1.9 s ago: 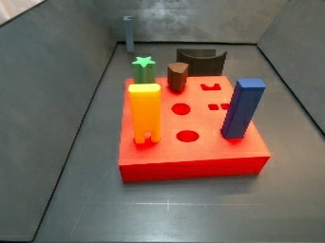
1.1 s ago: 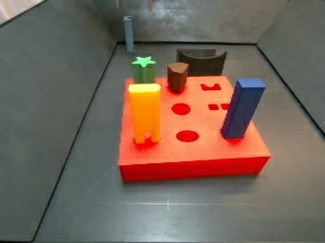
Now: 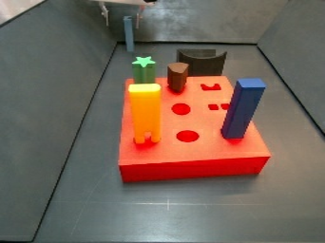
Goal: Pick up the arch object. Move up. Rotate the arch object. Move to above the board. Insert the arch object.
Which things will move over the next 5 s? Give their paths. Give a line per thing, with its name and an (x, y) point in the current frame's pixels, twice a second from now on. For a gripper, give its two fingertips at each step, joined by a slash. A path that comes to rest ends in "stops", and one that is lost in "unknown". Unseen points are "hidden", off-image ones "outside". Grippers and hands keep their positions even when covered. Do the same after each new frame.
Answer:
gray-blue arch peg: (129, 34) (129, 34) (124, 33) (126, 33) (127, 29) (127, 18) (135, 9) (142, 2) (142, 7) (142, 29) (143, 49)
gripper: (137, 27)/(111, 25) (137, 32)/(112, 30) (130, 31)/(119, 30) (133, 31)/(122, 30) (133, 27)/(122, 26) (132, 14)/(121, 13) (142, 5)/(128, 5) outside outside (150, 25)/(135, 24) (151, 45)/(137, 44)

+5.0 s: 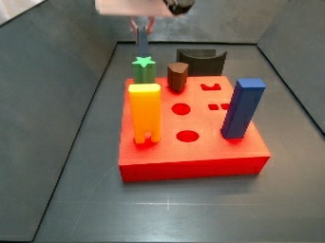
gray-blue arch peg: (143, 49) (144, 58) (144, 57) (144, 57) (144, 57) (144, 57) (144, 57) (144, 57) (144, 57) (144, 57) (141, 51)
gripper: (151, 45)/(137, 44) (151, 52)/(137, 51) (160, 46)/(129, 46) (159, 25)/(126, 25) (158, 28)/(127, 24) (155, 30)/(131, 23) (150, 31)/(135, 22) (145, 32)/(140, 21) (141, 35)/(143, 24) (142, 55)/(143, 42) (141, 56)/(142, 50)

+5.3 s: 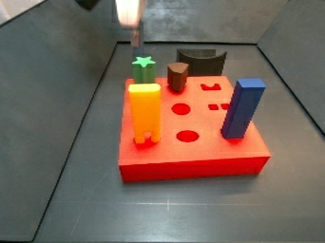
gray-blue arch peg: (138, 45) (132, 22) (126, 3) hidden hidden hidden hidden hidden hidden hidden (195, 16)
gripper: (136, 45)/(138, 39) (130, 20)/(132, 16) outside outside outside outside outside outside outside outside (208, 6)/(183, 6)

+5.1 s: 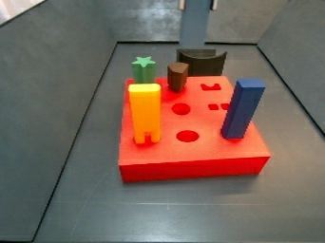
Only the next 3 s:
gray-blue arch peg: (195, 16) (208, 25) (220, 47) (219, 59) (217, 66) (211, 77) (207, 85)
gripper: (210, 10)/(186, 10) (222, 23)/(200, 24) (231, 47)/(211, 48) (232, 65)/(213, 66) (228, 66)/(210, 67) (217, 82)/(200, 83) (216, 88)/(199, 89)

